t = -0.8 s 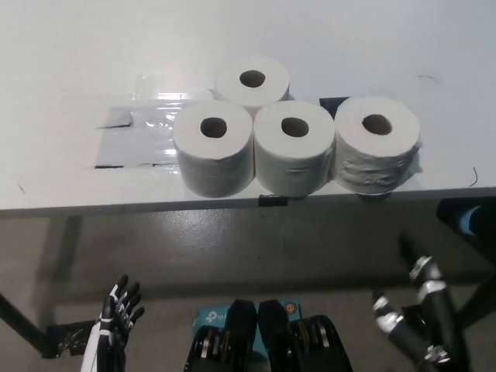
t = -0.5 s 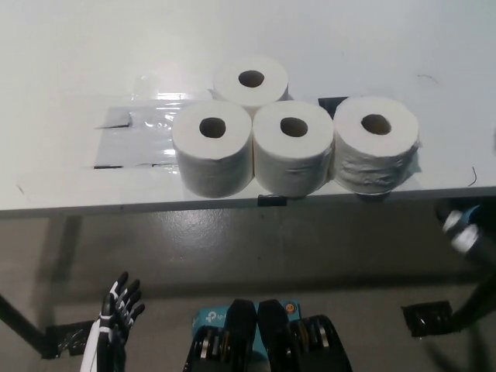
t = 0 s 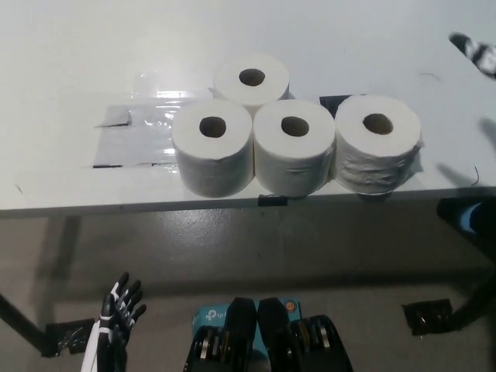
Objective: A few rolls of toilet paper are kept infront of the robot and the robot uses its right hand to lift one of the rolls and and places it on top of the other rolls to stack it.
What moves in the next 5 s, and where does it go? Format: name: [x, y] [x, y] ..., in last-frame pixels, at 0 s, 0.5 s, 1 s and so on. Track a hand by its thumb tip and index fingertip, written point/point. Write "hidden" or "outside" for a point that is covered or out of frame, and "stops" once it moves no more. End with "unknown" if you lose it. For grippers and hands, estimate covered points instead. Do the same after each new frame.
white toilet paper roll: [378, 145] [378, 145] [378, 145] [378, 145] [378, 145] [378, 145] [378, 145] [380, 145] [380, 145] [378, 137] [382, 116]
left robot hand: [109, 295]/[126, 274] [108, 293]/[126, 272] [107, 289]/[126, 268] [106, 286]/[125, 265] stops
right robot hand: [453, 37]/[494, 0] [392, 68]/[397, 5] [388, 75]/[374, 17] [387, 90]/[366, 36] [385, 109]/[359, 63] [385, 122]/[358, 79] [387, 128]/[361, 85] [384, 132]/[358, 92] [380, 131]/[359, 96] [377, 123]/[368, 90] [384, 106]/[383, 69]

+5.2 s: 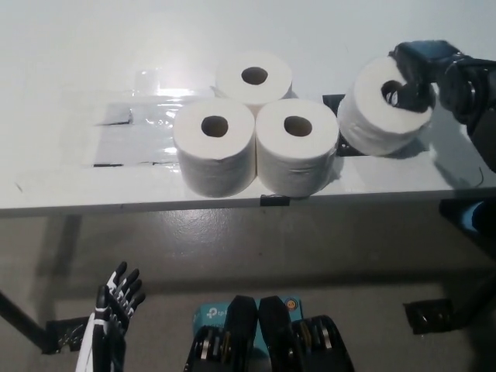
white toilet paper roll: [385, 106] [384, 33] [332, 0] [296, 31] [280, 51] [265, 63] [263, 66] [269, 64] [260, 66] [246, 68] [243, 69]
right robot hand: [389, 98]/[391, 59] [398, 21]/[411, 0] [346, 0]/[357, 0] [305, 16]/[310, 0] [288, 38]/[286, 0] [272, 54]/[265, 4] [270, 58]/[262, 5] [280, 58]/[271, 3] [276, 56]/[277, 0] [259, 31]/[265, 0] outside

